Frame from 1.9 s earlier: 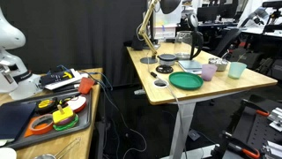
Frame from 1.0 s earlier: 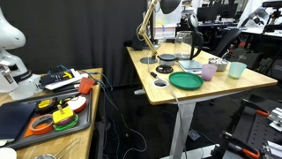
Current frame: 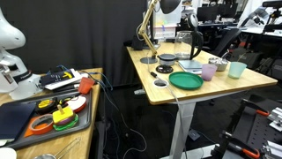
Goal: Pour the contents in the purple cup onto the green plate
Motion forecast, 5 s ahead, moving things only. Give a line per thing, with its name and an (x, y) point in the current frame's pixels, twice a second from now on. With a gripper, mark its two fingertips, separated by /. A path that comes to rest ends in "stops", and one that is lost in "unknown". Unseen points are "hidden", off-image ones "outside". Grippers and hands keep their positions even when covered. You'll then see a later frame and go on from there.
black robot gripper: (217, 19)/(233, 19) (215, 21)/(232, 22) (214, 24)/(230, 24) (212, 29)/(228, 30) (208, 41)/(224, 42) (205, 47)/(222, 48) (205, 49)/(221, 49) (205, 50)/(221, 50) (208, 56)/(223, 54) (209, 62)/(221, 59) (210, 65)/(220, 60)

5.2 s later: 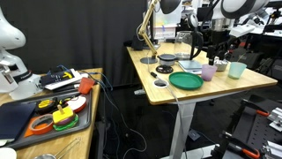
black robot gripper: (211, 65)/(221, 60) (210, 67)/(218, 61) (209, 69)/(216, 63) (208, 70)/(215, 64) (209, 70)/(215, 64) (208, 69)/(215, 63) (207, 69)/(214, 63) (207, 70)/(214, 63) (207, 69)/(214, 63) (208, 68)/(215, 62) (209, 67)/(216, 61)

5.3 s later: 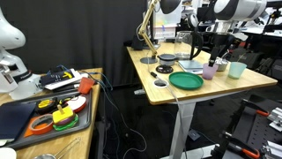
purple cup: (210, 71) (210, 71) (210, 71) (210, 70) (210, 69) (211, 68) (204, 63) (196, 58) (188, 53) (186, 55) (186, 59)
dark beans: (208, 76) (208, 76) (208, 76) (208, 76) (209, 75) (210, 74) (203, 69) (194, 64) (186, 59) (184, 60) (185, 64)
black robot gripper: (210, 67)/(217, 61) (208, 68)/(216, 62) (205, 68)/(214, 63) (204, 68)/(213, 63) (204, 68)/(212, 63) (204, 67)/(211, 63) (197, 63)/(205, 59) (189, 58)/(198, 54) (180, 53)/(190, 49) (178, 53)/(190, 51) (179, 58)/(191, 56)

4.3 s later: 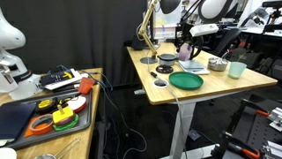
purple cup: (185, 53) (186, 58) (186, 61) (185, 62) (185, 62) (187, 50) (189, 58) (191, 64) (193, 64) (195, 62) (196, 59)
dark beans: (184, 58) (185, 63) (185, 66) (185, 68) (185, 67) (185, 55) (188, 61) hidden hidden hidden hidden
black robot gripper: (178, 52)/(189, 49) (179, 57)/(191, 55) (178, 59)/(191, 58) (178, 61)/(191, 59) (178, 60)/(191, 58) (180, 49)/(193, 48) (182, 55)/(195, 56) (184, 61)/(198, 63) (186, 61)/(199, 63) (188, 59)/(201, 61) (190, 56)/(201, 60)

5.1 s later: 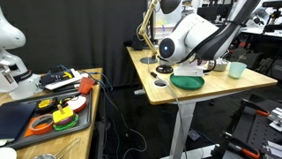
purple cup: (196, 59) (196, 59) (197, 58) (197, 58) (199, 58) (200, 58) (200, 57) (198, 57) (195, 56) (193, 49) (193, 46)
green plate: (187, 80) (187, 80) (187, 80) (187, 80) (187, 81) (186, 82) (185, 83) (186, 86) stops
black robot gripper: (190, 56)/(201, 60) (191, 55)/(201, 60) (191, 55)/(201, 60) (191, 55)/(201, 60) (193, 56)/(203, 60) (195, 56)/(205, 61) (195, 55)/(205, 60) (193, 55)/(203, 60) (190, 53)/(200, 59) (187, 45)/(198, 51) (187, 42)/(198, 47)

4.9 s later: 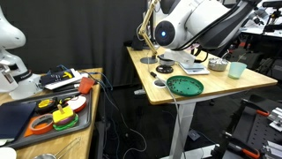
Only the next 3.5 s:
purple cup: (192, 45) (195, 48) (199, 51) (202, 55) (201, 58) (202, 62) (202, 69) (202, 73)
black robot gripper: (186, 42)/(197, 47) (189, 44)/(202, 49) (193, 47)/(206, 52) (195, 50)/(209, 55) (195, 54)/(209, 59) (195, 58)/(209, 64) (196, 62)/(209, 71) (197, 65)/(209, 75)

